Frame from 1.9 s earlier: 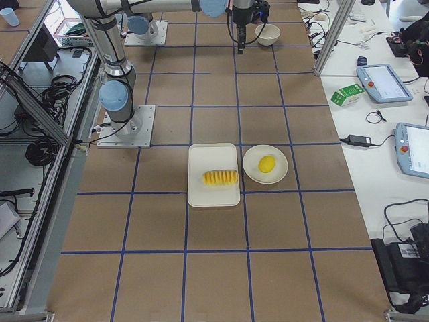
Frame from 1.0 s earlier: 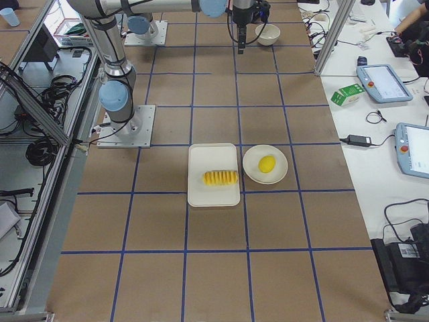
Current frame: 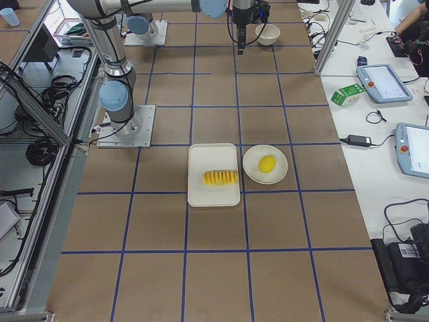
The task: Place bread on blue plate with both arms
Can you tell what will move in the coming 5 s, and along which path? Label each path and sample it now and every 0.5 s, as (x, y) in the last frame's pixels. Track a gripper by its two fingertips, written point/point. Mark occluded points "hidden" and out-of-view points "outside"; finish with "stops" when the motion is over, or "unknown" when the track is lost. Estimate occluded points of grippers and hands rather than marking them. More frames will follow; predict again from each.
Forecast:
left gripper: (241, 54)/(241, 50) (241, 54)/(241, 50) (241, 54)/(241, 50) (241, 54)/(241, 50) (240, 54)/(240, 50) (240, 55)/(240, 51) (240, 56)/(240, 52) (240, 57)/(240, 53) (234, 86)/(235, 81) (227, 120)/(228, 115) (221, 153)/(222, 148)

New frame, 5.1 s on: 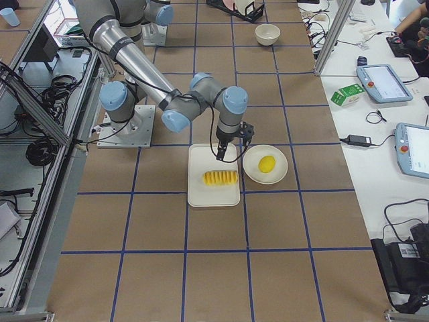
ridged yellow bread: (221, 178) (221, 178) (220, 178) (220, 179) (220, 180) (224, 176) (230, 172) (240, 147) (242, 119) (241, 90) (238, 81)
blue plate: hidden hidden hidden hidden (243, 6) (243, 29) (243, 56) (238, 65) (237, 68) stops
left gripper: (219, 160)/(221, 155) (225, 174)/(226, 168) (225, 180)/(226, 173) (224, 185)/(225, 177) (223, 190)/(224, 182) (228, 184)/(229, 177) (234, 177)/(234, 171) (244, 152)/(244, 146) (245, 123)/(245, 117) (245, 94)/(245, 88) (241, 84)/(241, 79)
right gripper: outside outside outside outside outside outside (239, 48)/(239, 45) (235, 56)/(235, 53) (238, 46)/(238, 43) (242, 34)/(242, 30) outside

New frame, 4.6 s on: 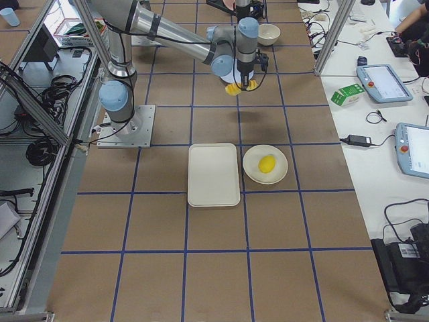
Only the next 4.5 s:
ridged yellow bread: (241, 87) (238, 80) (234, 73) stops
left gripper: (245, 91)/(245, 85) (240, 83)/(240, 78) (236, 75)/(236, 71) (237, 72)/(237, 68) (242, 72)/(242, 67) (247, 71)/(247, 67) (244, 60)/(244, 55) (241, 48)/(241, 44) (241, 50)/(241, 46) (242, 53)/(242, 49)

